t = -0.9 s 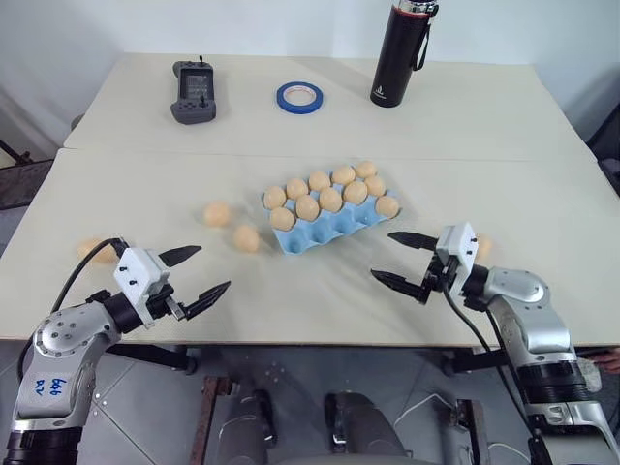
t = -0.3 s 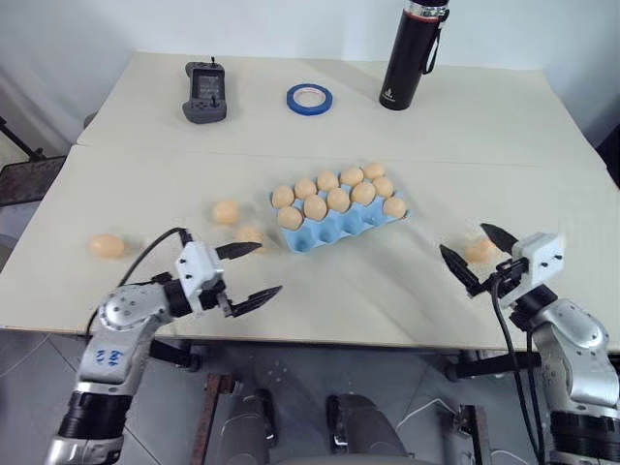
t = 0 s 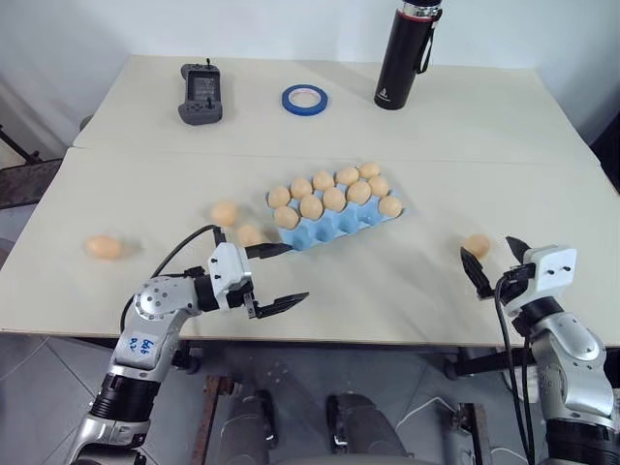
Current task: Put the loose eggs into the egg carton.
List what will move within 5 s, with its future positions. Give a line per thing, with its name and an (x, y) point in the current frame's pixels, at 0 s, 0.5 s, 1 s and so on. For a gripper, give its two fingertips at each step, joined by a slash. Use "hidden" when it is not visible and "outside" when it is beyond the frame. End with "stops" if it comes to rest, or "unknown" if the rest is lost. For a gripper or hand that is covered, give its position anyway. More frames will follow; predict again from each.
brown egg: (476, 247) (461, 234) (402, 193) (368, 208) (365, 210) (365, 210) (368, 210) (371, 210) (373, 211) stops
brown egg: (249, 238) (246, 238) (247, 237) (244, 238) (244, 238) (244, 238) (248, 237) (276, 232) (313, 226) (350, 220) (353, 220)
left gripper: (293, 247)/(309, 294) (289, 248)/(306, 294) (264, 242)/(286, 283) (252, 242)/(278, 281) (197, 248)/(231, 279) (212, 228)/(246, 253) (236, 225)/(262, 240) (254, 225)/(276, 245) (272, 224)/(293, 252) (290, 222)/(311, 259) (212, 241)/(243, 267)
right gripper: (506, 236)/(460, 246) (473, 221)/(442, 229) (400, 178)/(381, 189) (372, 183)/(343, 207) (381, 235)/(367, 272) (387, 245)/(375, 288) (390, 245)/(374, 285) (394, 244)/(376, 283) (400, 242)/(380, 281) (406, 239)/(383, 279) (389, 236)/(370, 277)

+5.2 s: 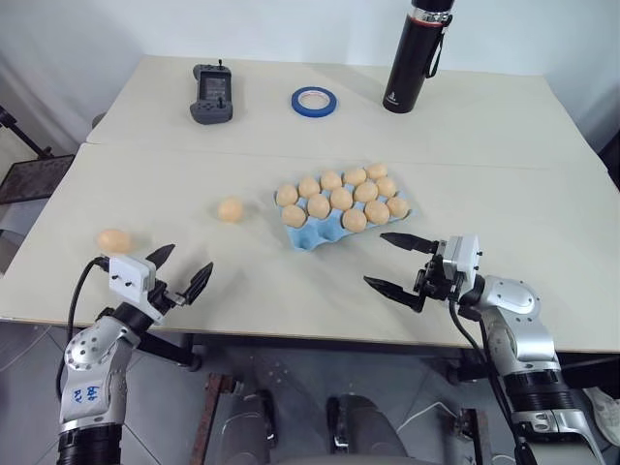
brown egg: (230, 210) (229, 211) (260, 210) (331, 214) (324, 227) stops
brown egg: (114, 241) (111, 243) (114, 241) (114, 241) (110, 242) (110, 243) (111, 243) (112, 243) (146, 225) (261, 212) (298, 228)
left gripper: (174, 244)/(212, 262) (216, 189)/(251, 201) (262, 197)/(279, 208) (339, 196)/(350, 218) (296, 198)/(316, 233) (178, 235)/(215, 258) (101, 269)/(151, 273) (73, 246)/(118, 235) (132, 220)/(167, 221) (254, 202)/(277, 221) (260, 211)/(280, 240)
right gripper: (380, 234)/(363, 277) (379, 232)/(361, 274) (382, 231)/(362, 272) (385, 230)/(363, 270) (386, 230)/(363, 270) (372, 229)/(354, 271) (361, 228)/(347, 271) (360, 229)/(346, 272) (364, 229)/(347, 271) (369, 231)/(351, 271) (373, 233)/(354, 273)

